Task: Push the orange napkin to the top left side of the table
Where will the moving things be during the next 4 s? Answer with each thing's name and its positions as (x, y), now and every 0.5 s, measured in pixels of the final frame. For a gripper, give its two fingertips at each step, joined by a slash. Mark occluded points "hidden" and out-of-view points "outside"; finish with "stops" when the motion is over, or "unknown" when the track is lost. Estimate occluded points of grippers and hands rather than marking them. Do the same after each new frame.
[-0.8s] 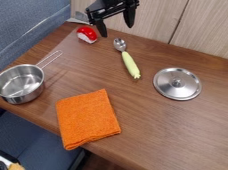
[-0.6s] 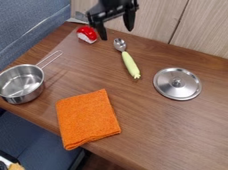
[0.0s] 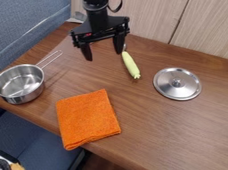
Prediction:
orange napkin: (88, 119) (88, 119) (88, 119) (89, 117) (96, 104) (100, 91) (102, 77) (104, 66) (104, 66)
black robot gripper: (90, 60)/(119, 54) (69, 88)/(100, 82) (65, 105)/(96, 102) (64, 116)/(94, 114) (74, 104)/(102, 100) (80, 90)/(106, 86) (84, 76)/(108, 70) (88, 60)/(111, 54) (91, 42)/(115, 34)

